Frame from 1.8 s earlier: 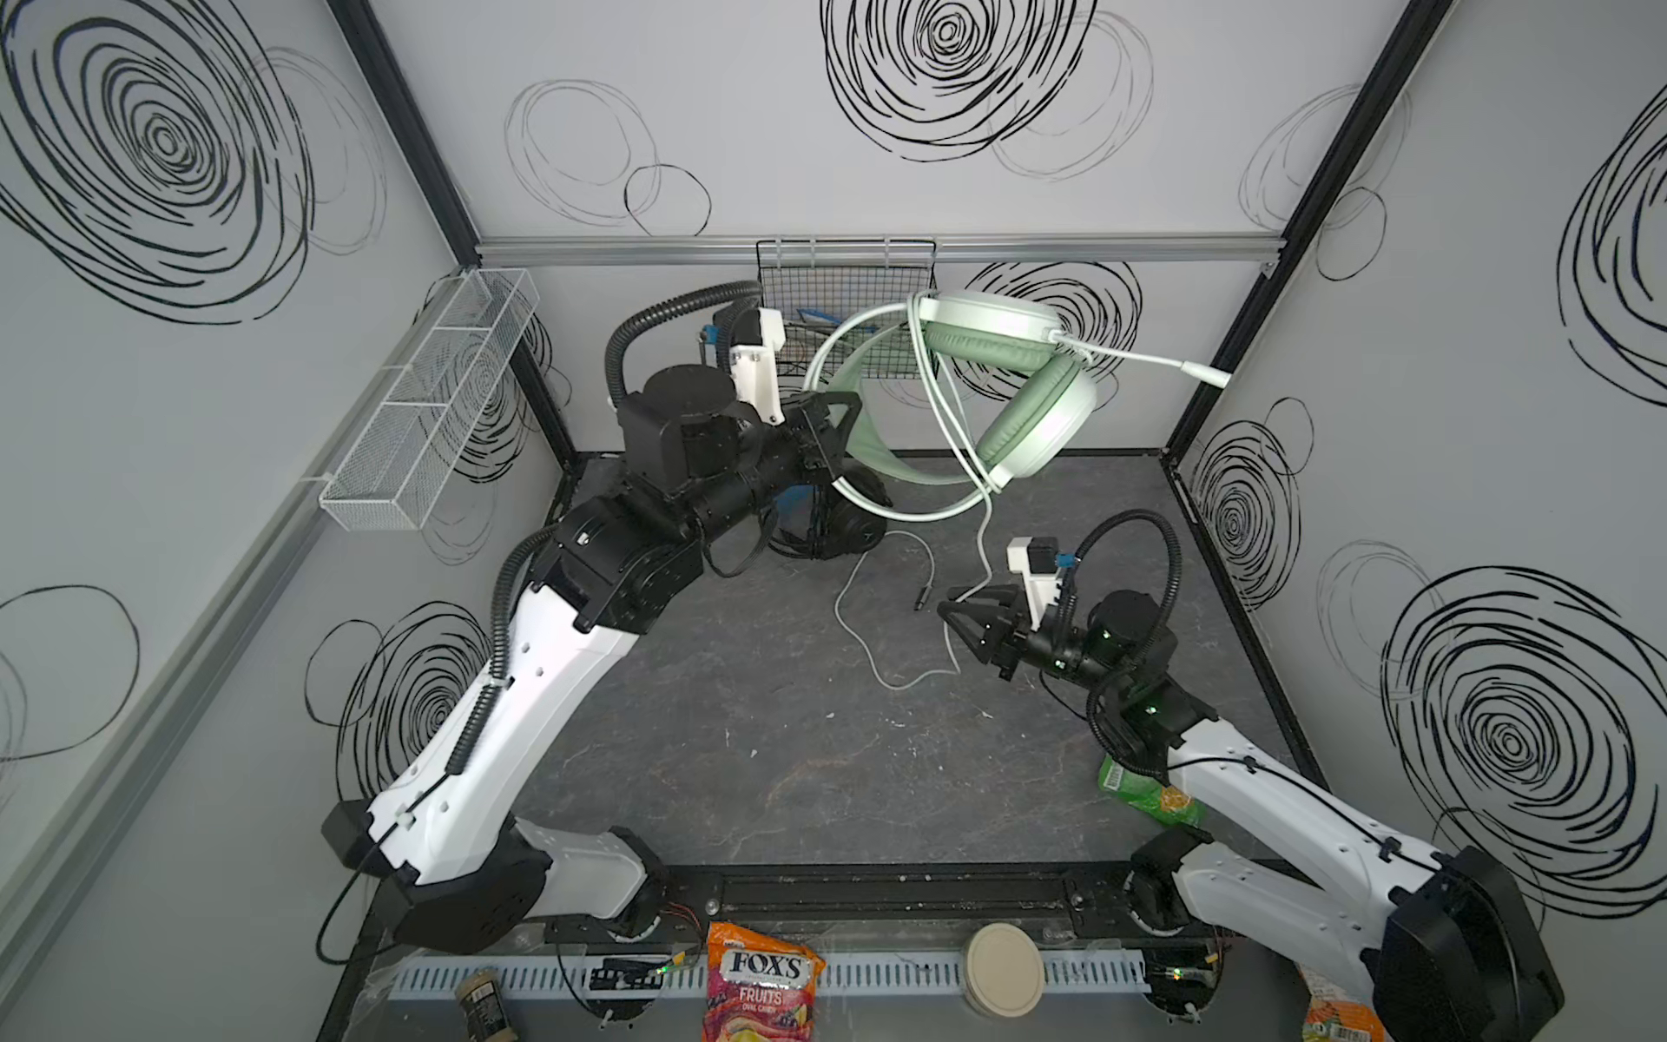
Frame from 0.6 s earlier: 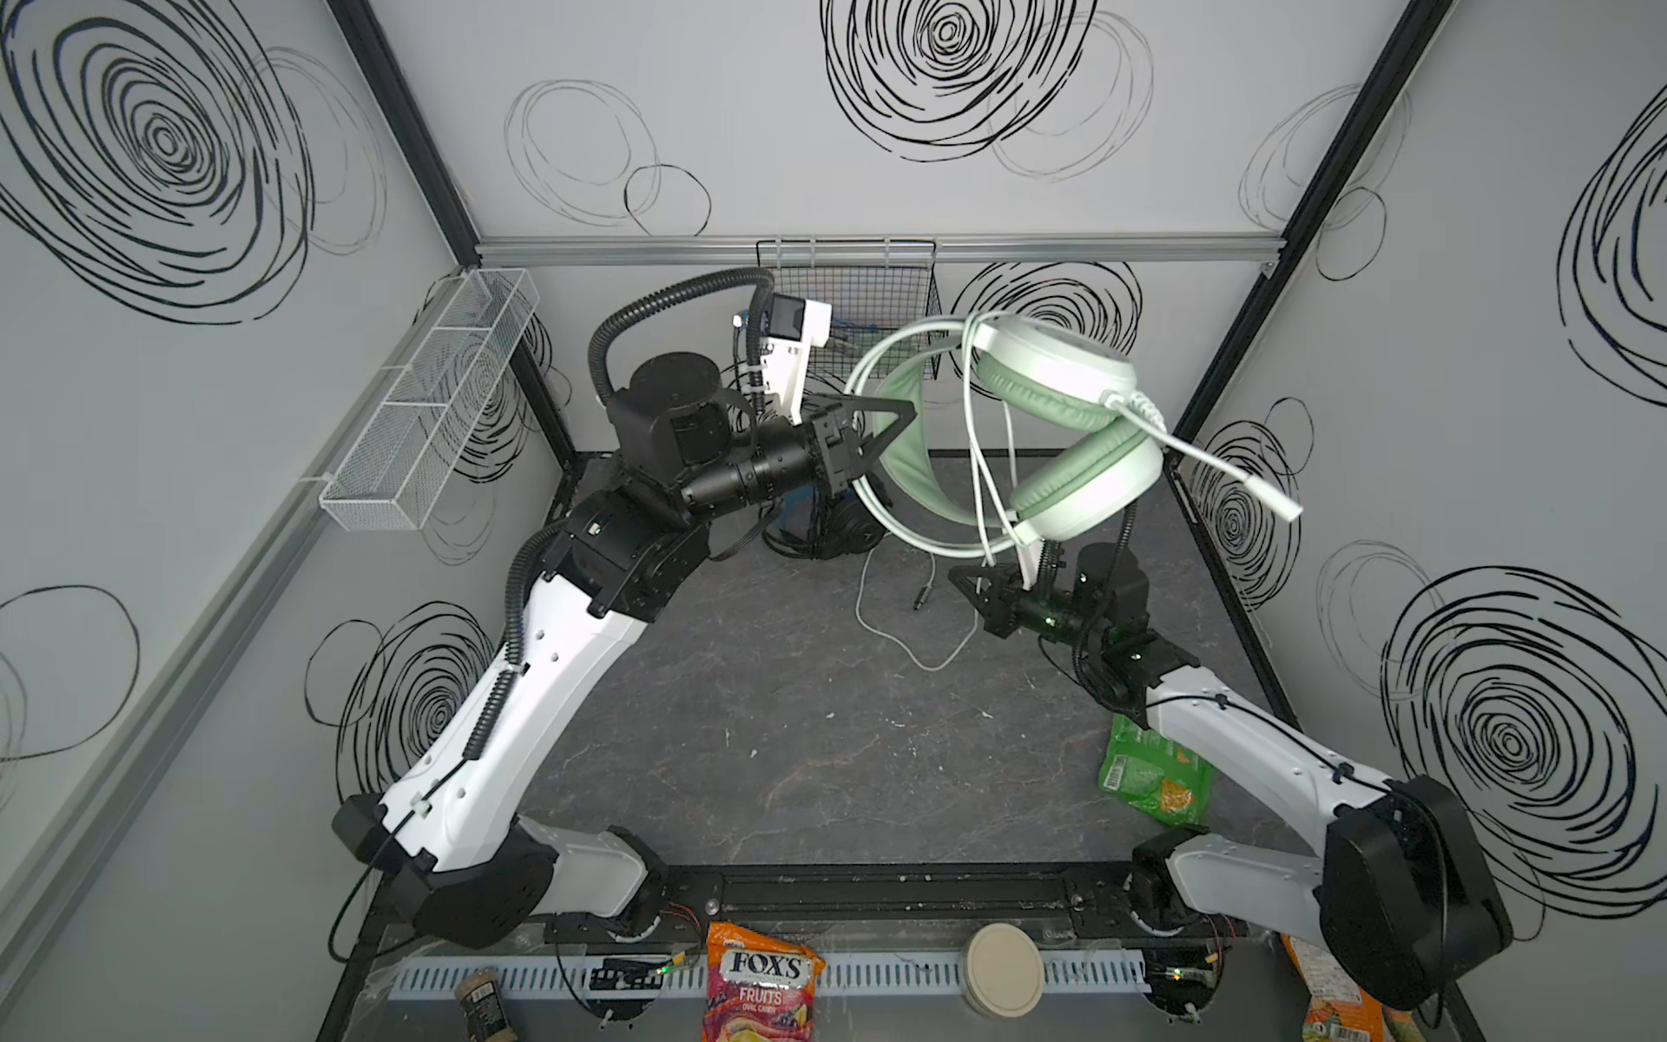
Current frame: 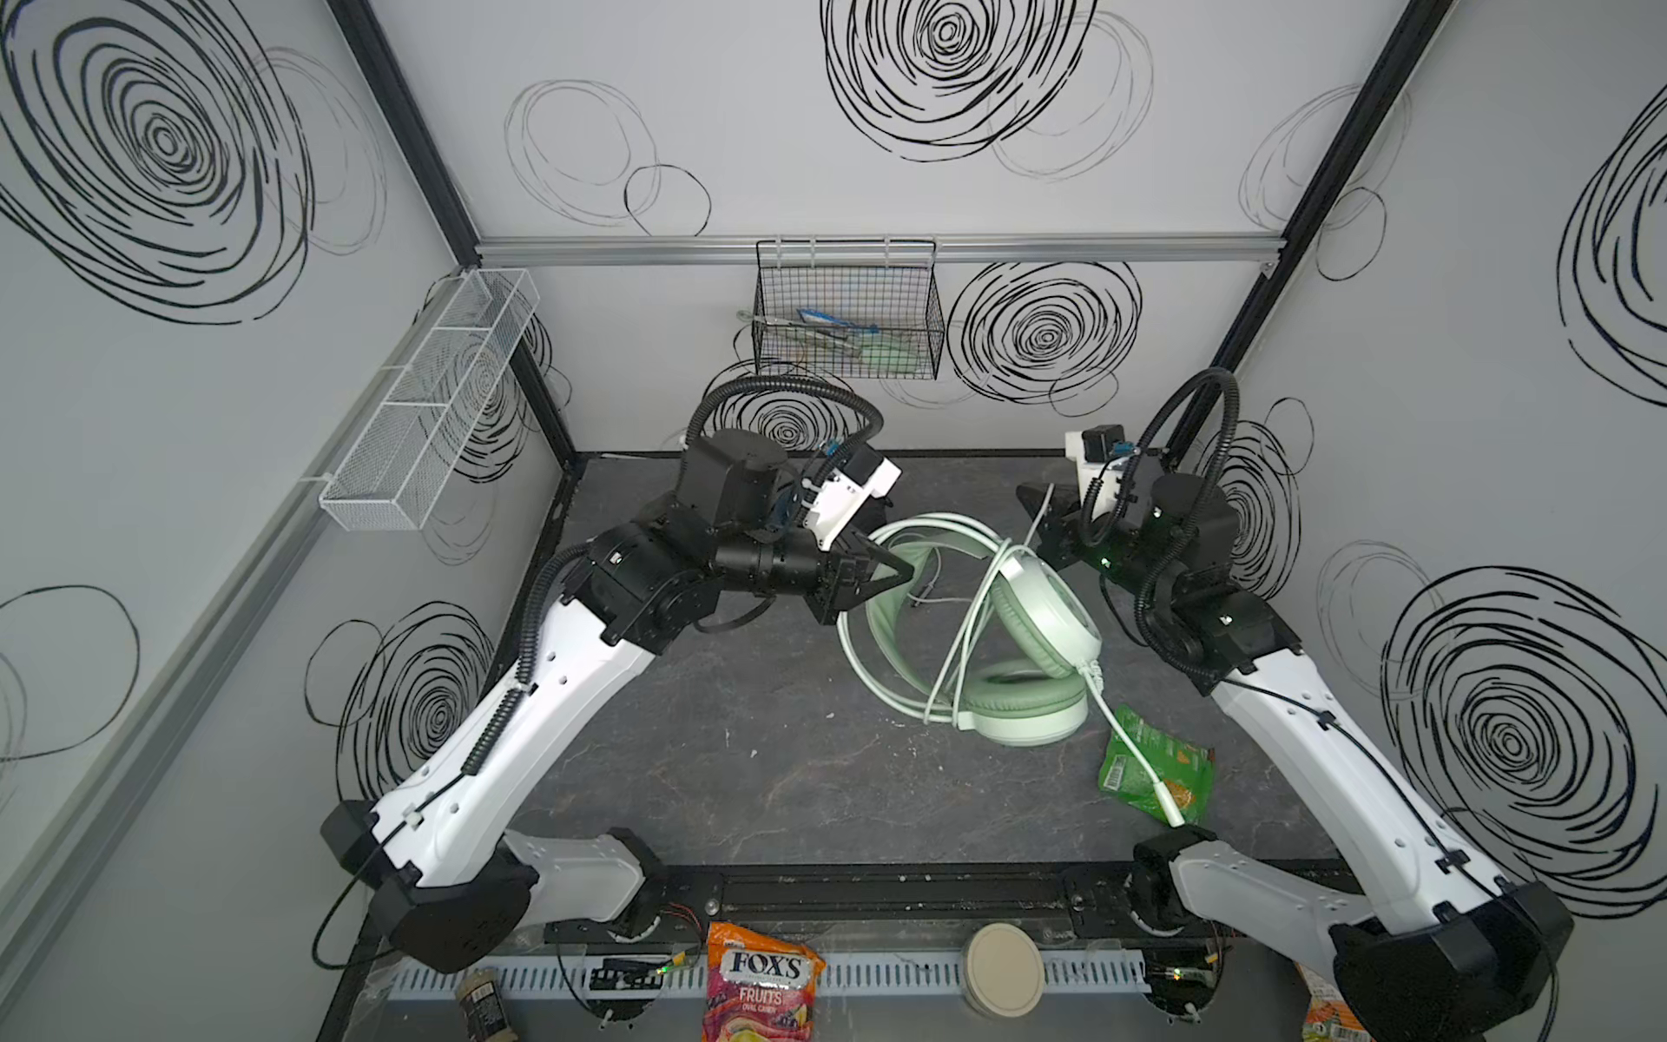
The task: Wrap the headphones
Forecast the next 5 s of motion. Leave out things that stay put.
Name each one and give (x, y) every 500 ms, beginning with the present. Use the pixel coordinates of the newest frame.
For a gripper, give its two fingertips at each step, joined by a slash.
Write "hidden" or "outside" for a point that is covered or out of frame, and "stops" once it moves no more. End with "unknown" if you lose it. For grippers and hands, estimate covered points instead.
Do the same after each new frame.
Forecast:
mint green headphones: (982, 633) (972, 639) (952, 619) (921, 545) (964, 462) (1013, 414) (1026, 412) (1020, 411) (1005, 398) stops
robot's left gripper: (910, 575)/(912, 576) (895, 593)/(896, 594) (896, 565)/(897, 567) (847, 487)/(849, 489) (872, 418)/(874, 420) (889, 387)/(892, 387) (912, 393)/(915, 394) (904, 397)/(906, 397) (895, 390)/(897, 390) stops
robot's right gripper: (1026, 489)/(1027, 488) (1060, 481)/(1061, 480) (1040, 503)/(1043, 500) (1035, 519)/(1041, 514) (1010, 535)/(1013, 531) (1011, 540)/(1022, 527) (985, 579)/(1017, 548) (994, 583)/(1030, 555) (968, 619)/(995, 584) (948, 621)/(978, 595) (937, 603)/(946, 594)

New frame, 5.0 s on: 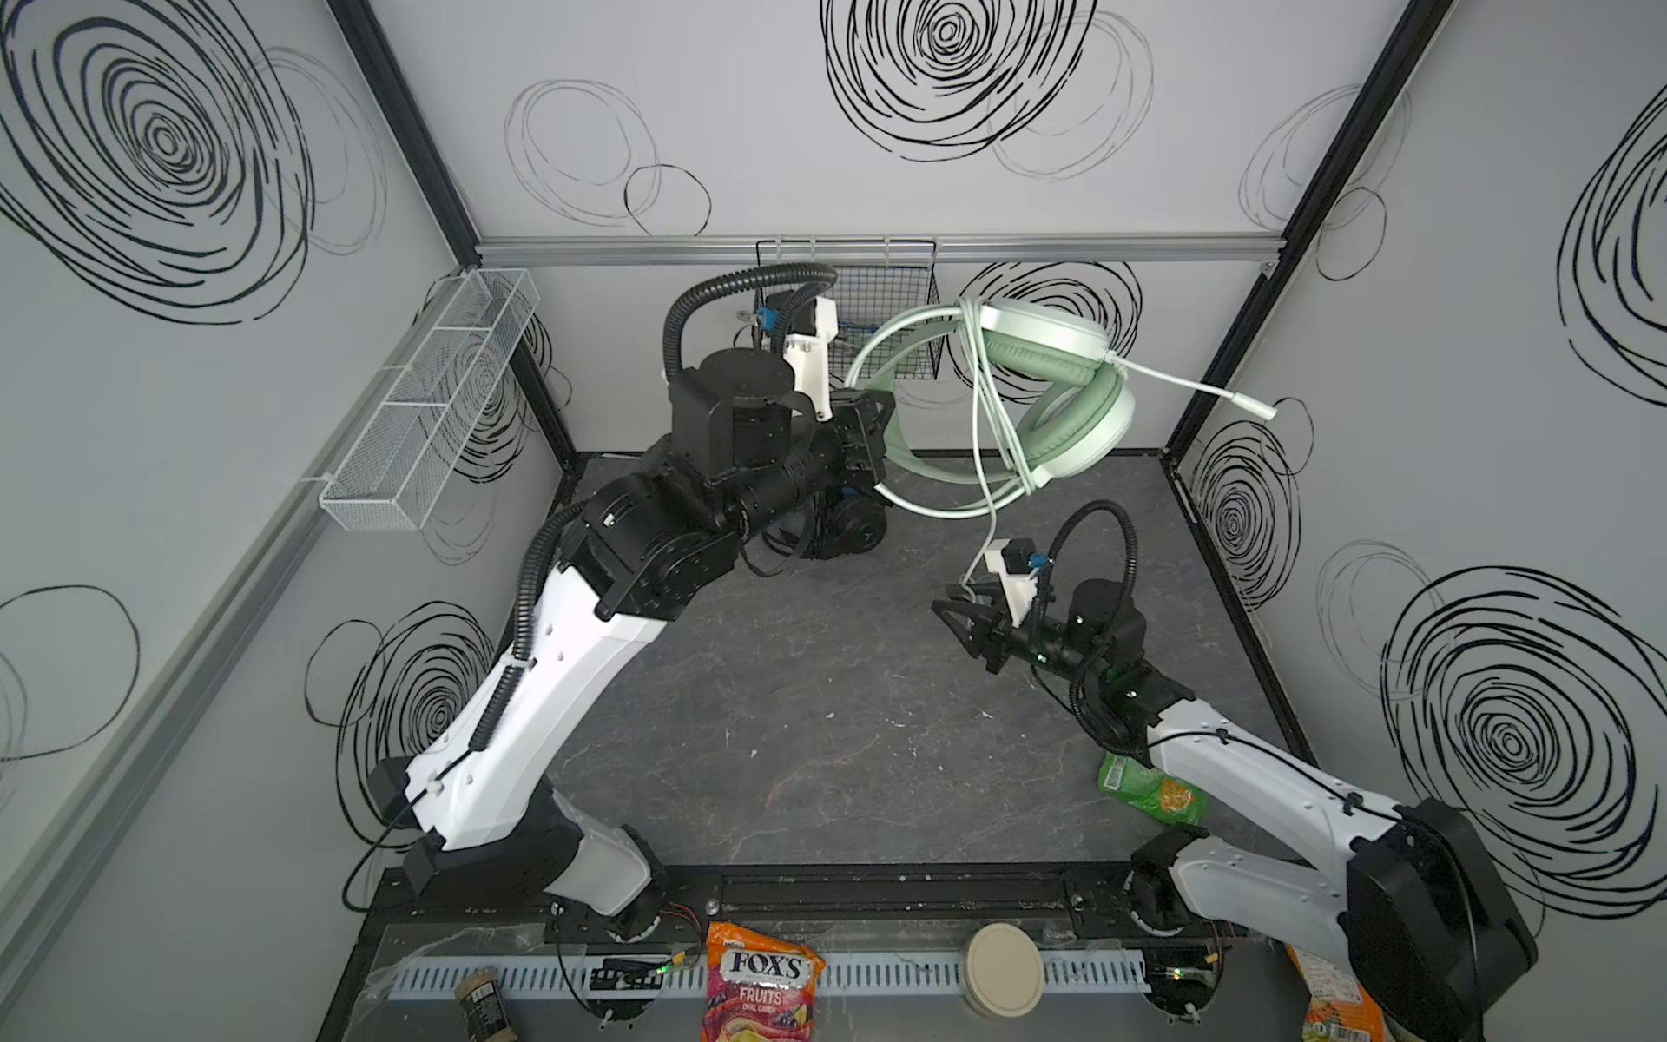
mint green headphones: (1003, 404) (930, 373) (914, 373) (994, 485) (992, 552) (968, 606) (957, 624) (955, 585) (958, 513) (961, 442) (959, 436)
robot's left gripper: (888, 400)/(890, 400) (821, 379)/(823, 379) (820, 378)/(821, 378) (907, 439)/(908, 439) (887, 543)/(889, 544) (889, 558)/(891, 559) (896, 541)/(897, 543) (879, 531)/(881, 533) (858, 474)/(859, 475) (859, 408)/(862, 409) (825, 409)/(828, 409)
robot's right gripper: (935, 605)/(947, 592) (960, 593)/(961, 592) (972, 598)/(972, 598) (985, 567)/(986, 566) (1012, 522)/(1014, 520) (1029, 511)/(1034, 508) (1033, 511)/(1041, 505) (1025, 515)/(1032, 508) (1031, 516)/(1037, 510) (1049, 587)/(1088, 559) (1007, 663)/(1039, 640)

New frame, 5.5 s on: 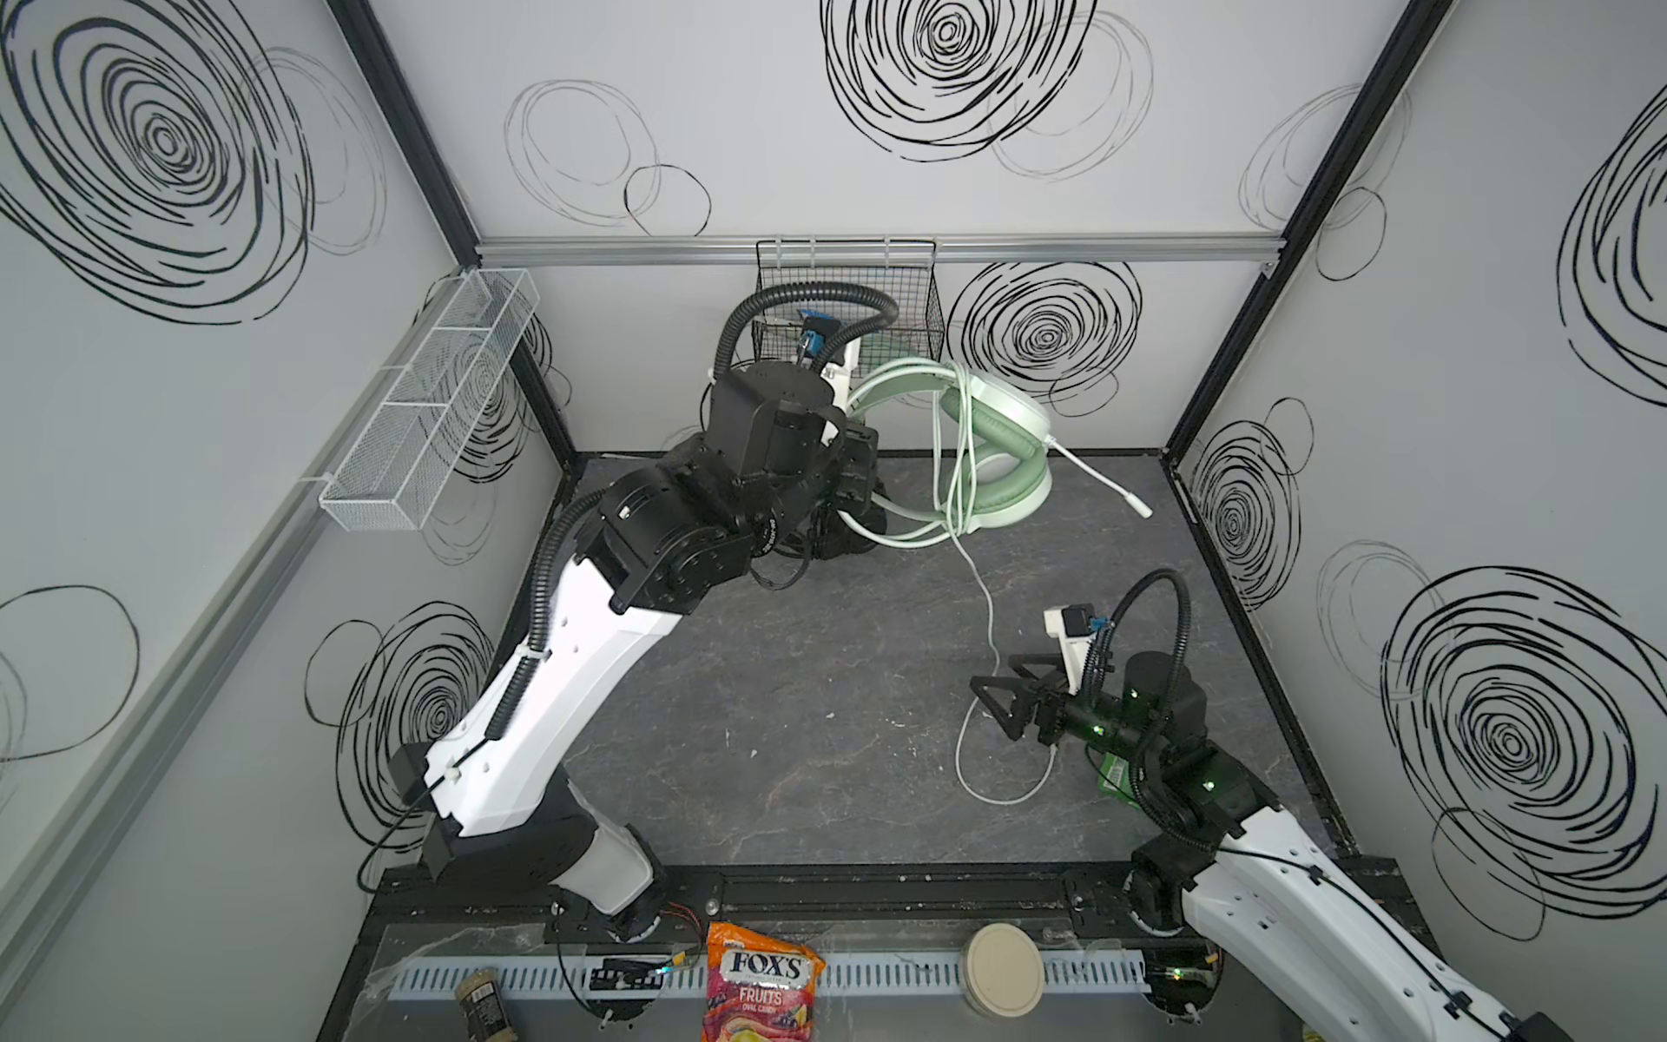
mint green headphones: (956, 448) (961, 442) (957, 429) (958, 477) (965, 568) (972, 659) (938, 636) (920, 550) (933, 505) (930, 472) (938, 453)
robot's left gripper: (856, 427)/(858, 427) (859, 421)/(861, 421) (847, 415)/(849, 415) (913, 445)/(914, 446) (921, 534)/(922, 535) (905, 615)/(906, 617) (879, 583)/(880, 585) (843, 503)/(845, 505) (876, 454)/(878, 455) (861, 414)/(863, 415) (861, 393)/(863, 394)
robot's right gripper: (972, 684)/(1009, 666) (965, 667)/(1005, 650) (969, 643)/(976, 640) (977, 597)/(978, 597) (1014, 523)/(1015, 523) (1035, 486)/(1036, 485) (1024, 475)/(1025, 474) (1024, 476)/(1025, 474) (1019, 487)/(1020, 485) (1024, 483)/(1026, 482) (1040, 458)/(1041, 457)

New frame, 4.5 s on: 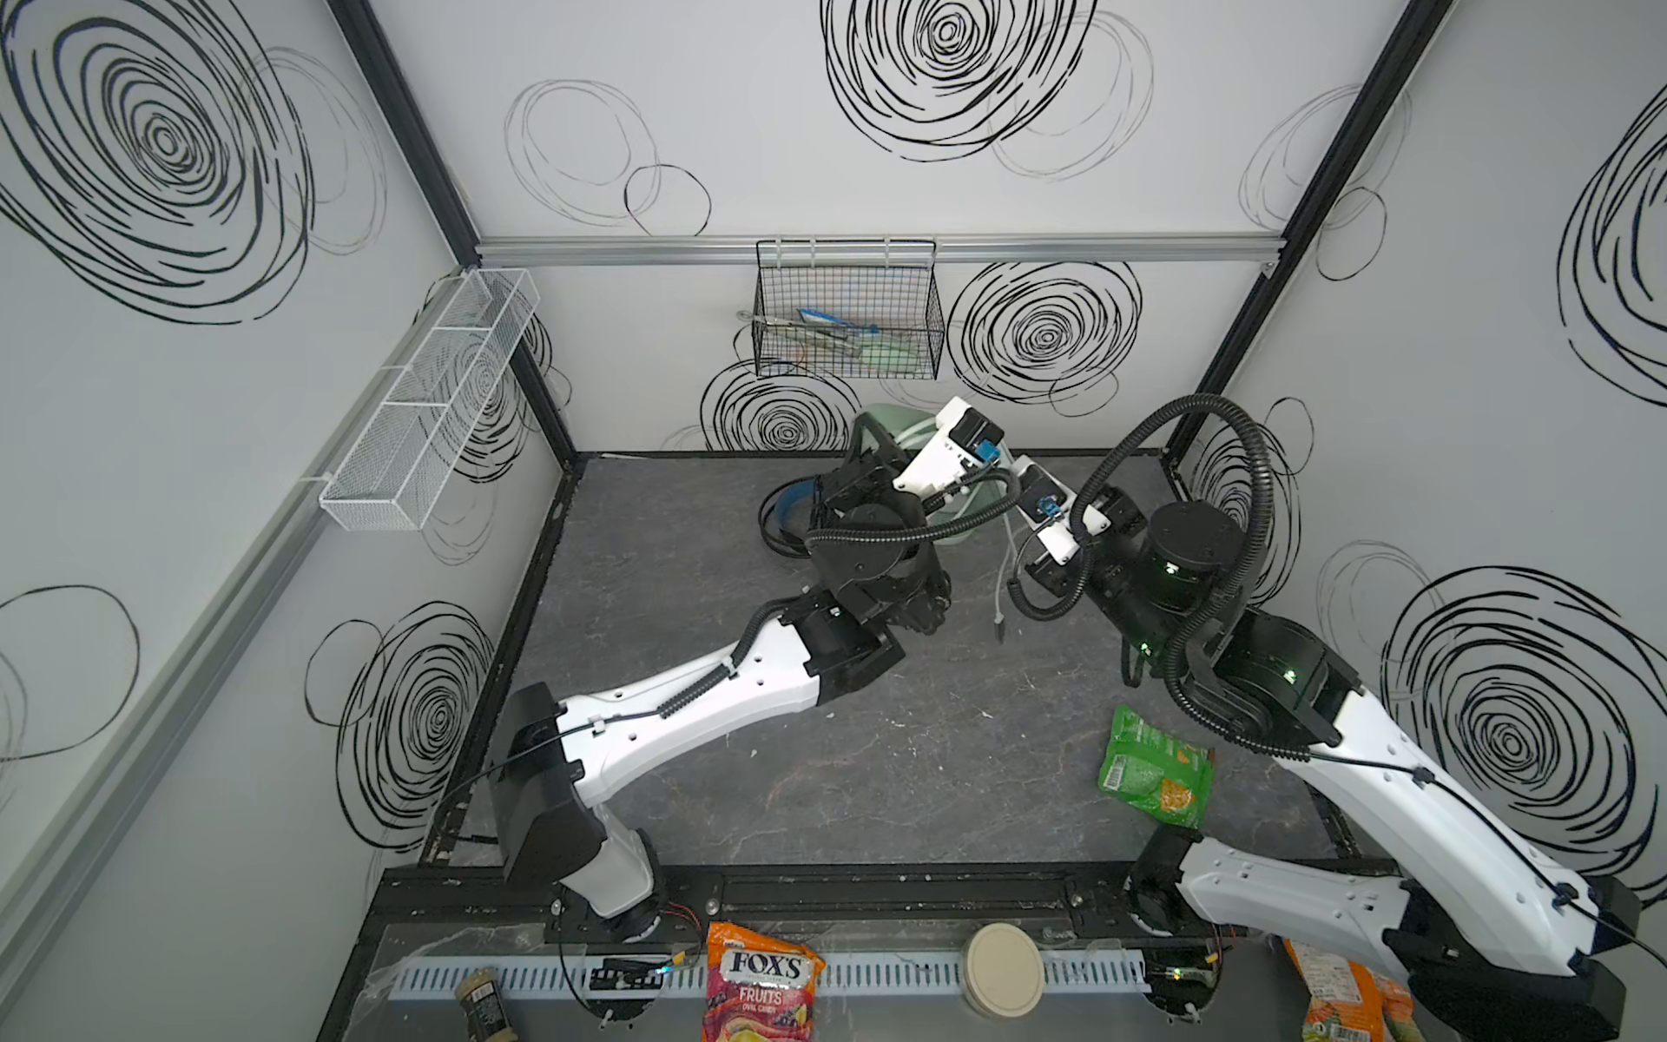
mint green headphones: (930, 472) (938, 453) (964, 438) (943, 432) (943, 431) (980, 437) (1024, 438) (997, 407) (963, 408) stops
robot's left gripper: (861, 414)/(863, 415) (861, 393)/(863, 394) (863, 377)/(866, 377) (849, 372)/(851, 373) (849, 366)/(851, 367) (859, 345)/(861, 346) (897, 365)/(899, 366) (876, 376)/(878, 376) (833, 394)/(835, 394) (844, 408)/(846, 408) (845, 412)/(847, 412)
robot's right gripper: (1024, 483)/(1026, 482) (1040, 458)/(1041, 457) (1059, 431)/(1060, 430) (1061, 447)/(1062, 445) (1076, 445)/(1077, 443) (1072, 446)/(1074, 445) (1055, 484)/(1057, 483) (1017, 533)/(1057, 503) (1012, 641)/(1049, 608) (986, 639)/(1012, 612) (969, 578)/(1001, 583)

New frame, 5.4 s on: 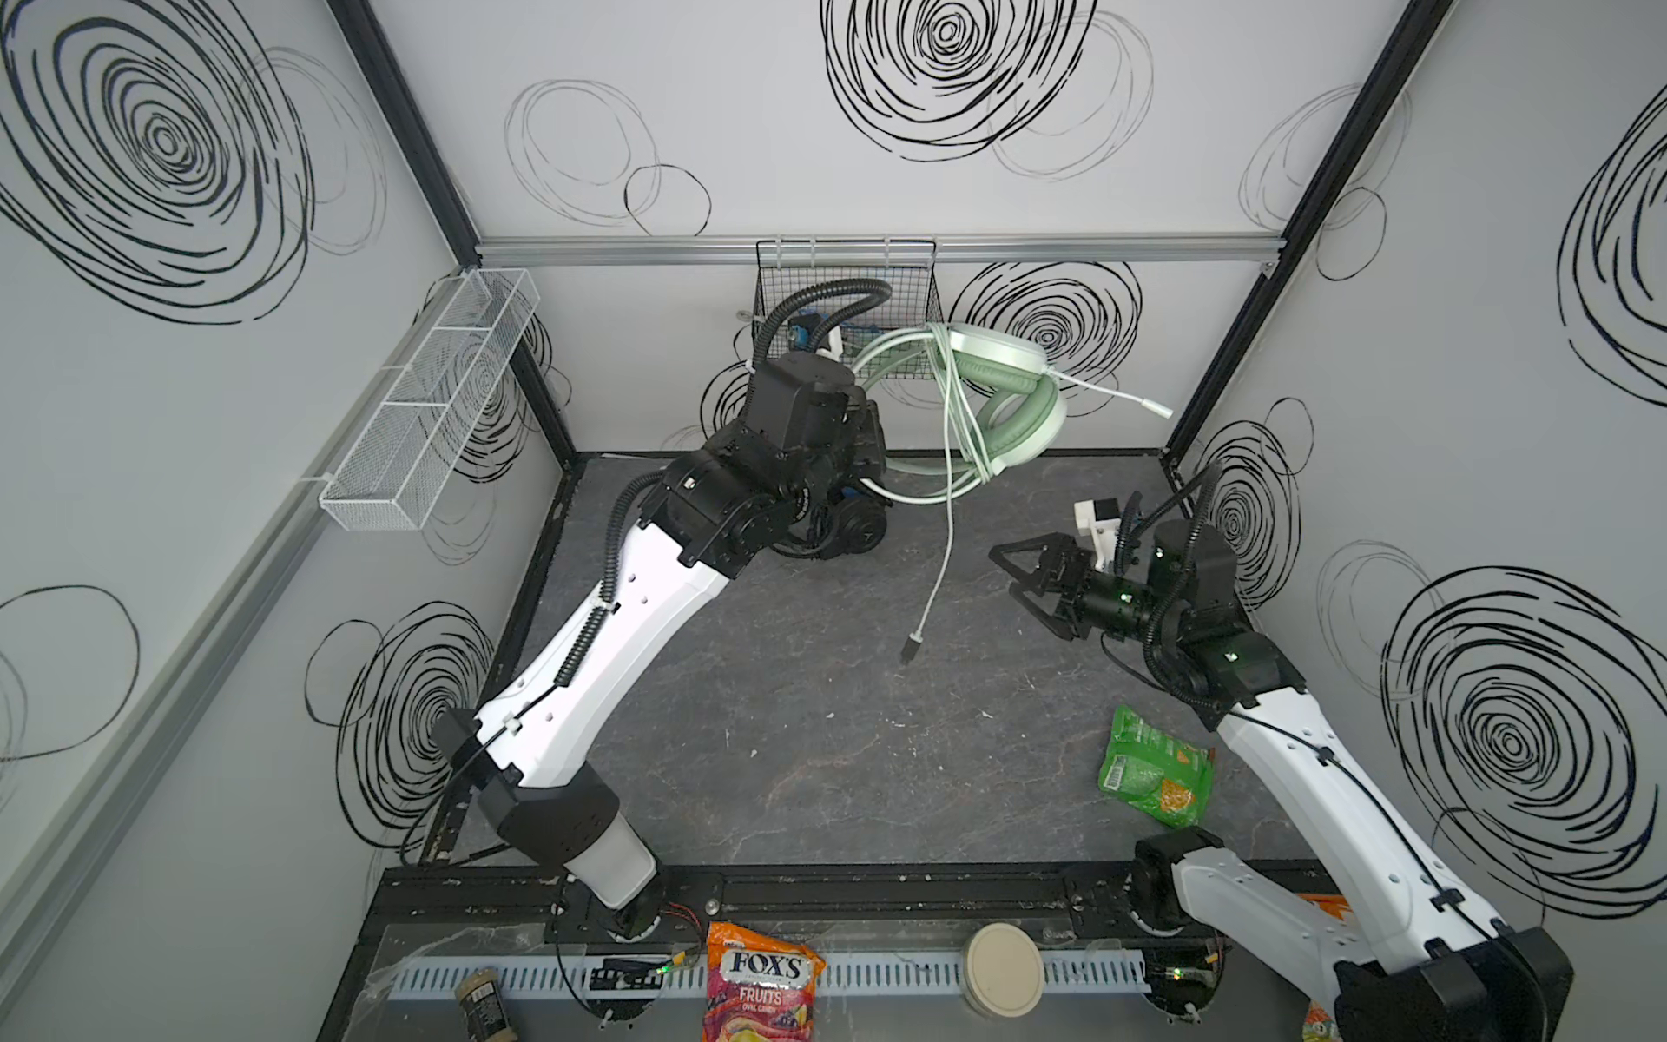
mint green headphones: (964, 409) (977, 419) (994, 429) (1015, 437) (1030, 453) (1051, 473) (1078, 494) (1082, 502) (1080, 508) (1077, 509) (1071, 489)
robot's left gripper: (859, 413)/(860, 413) (878, 419)/(879, 419) (896, 435)/(898, 435) (918, 438)/(920, 438) (936, 453)/(937, 453) (954, 462)/(956, 462) (983, 489)/(985, 489) (980, 494)/(982, 494) (998, 501)/(1000, 501) (979, 498)/(981, 498) (967, 479)/(968, 479)
robot's right gripper: (994, 555)/(1011, 592) (1010, 588)/(1004, 645) (1007, 576)/(995, 636) (998, 577)/(986, 637) (1000, 584)/(985, 644) (1006, 584)/(990, 643) (1015, 584)/(996, 643) (1035, 583)/(1010, 640) (1041, 595)/(1011, 650) (1037, 607)/(1008, 663) (1031, 605)/(1005, 663)

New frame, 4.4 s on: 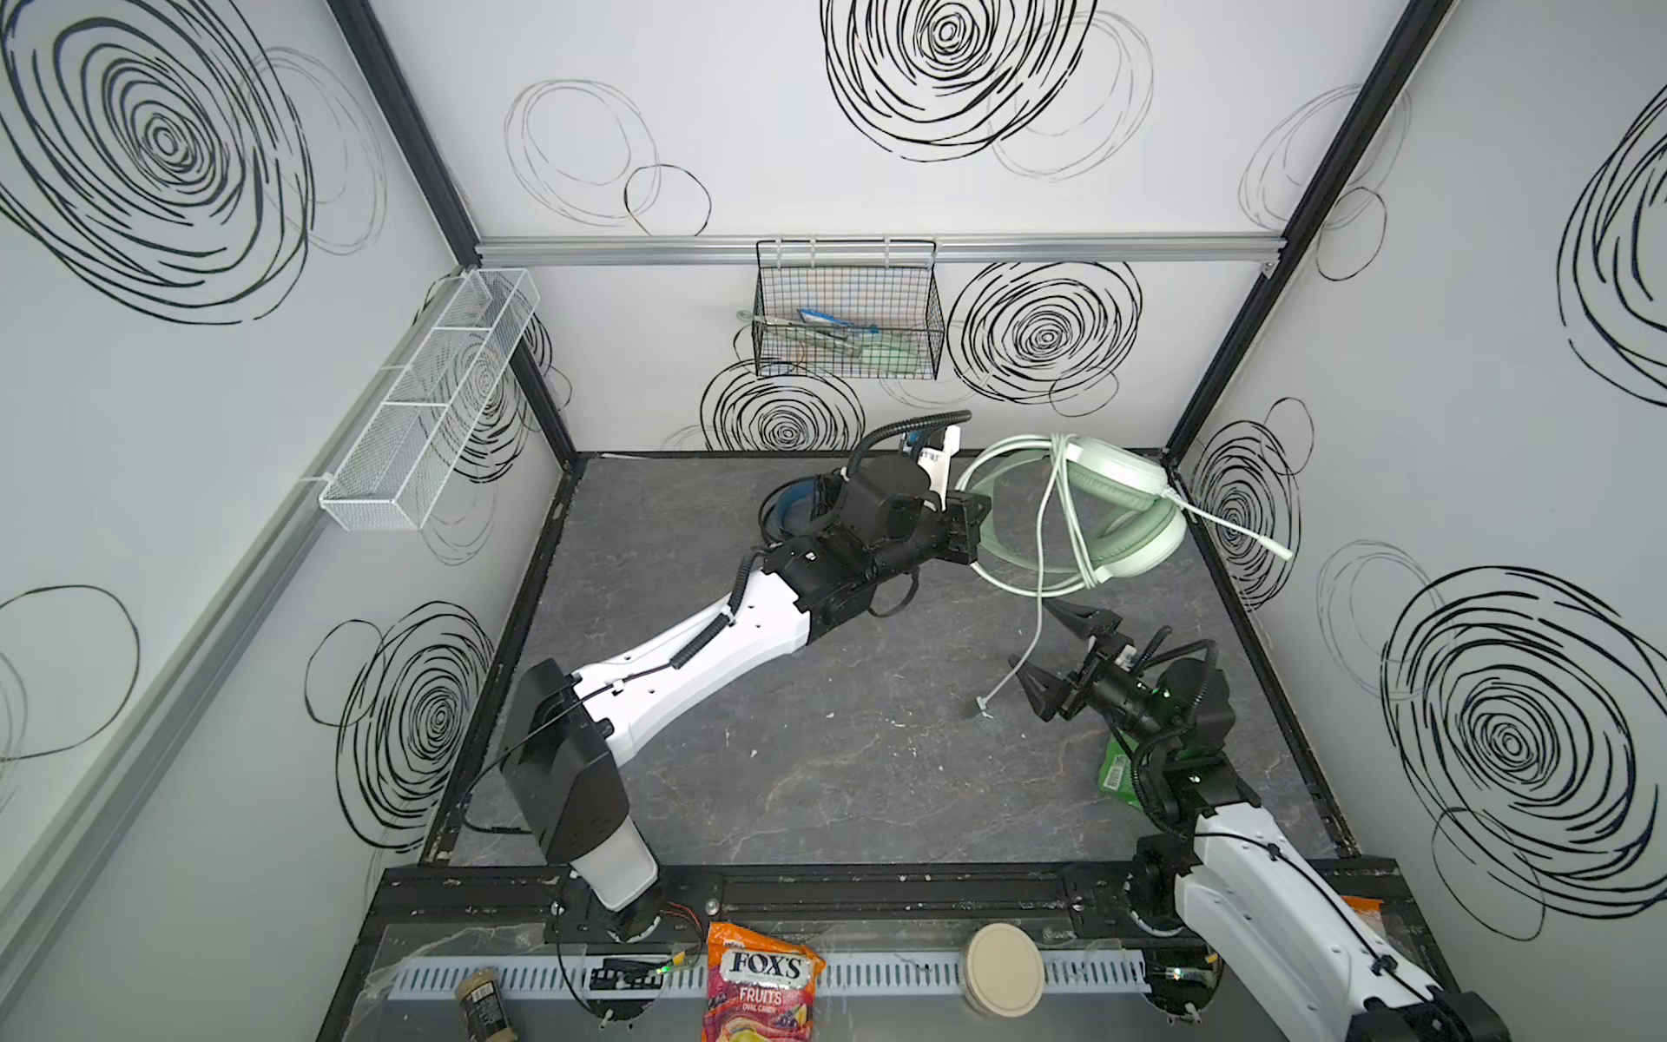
mint green headphones: (1078, 513) (1073, 493) (1076, 481) (1104, 502) (1110, 516) (1036, 467) (1000, 462) (1010, 513) (1014, 572) (1019, 631) (1019, 649)
robot's left gripper: (987, 501)/(989, 501) (964, 487)/(965, 487) (988, 476)/(990, 476) (1019, 482)/(1020, 482) (1021, 512)/(1023, 512) (945, 472)/(946, 472) (913, 452)/(915, 452) (910, 504)/(911, 505) (927, 560)/(928, 561) (936, 586)/(937, 588) (936, 596)/(937, 597)
robot's right gripper: (1041, 604)/(1011, 660) (1031, 607)/(1005, 665) (1031, 602)/(1003, 660) (1035, 609)/(1005, 667) (1032, 625)/(1014, 657) (1027, 613)/(1027, 614) (1048, 539)/(1048, 540) (1065, 467)/(1065, 467) (1055, 478)/(1056, 478) (1047, 546)/(1047, 545) (1039, 564)/(1040, 563)

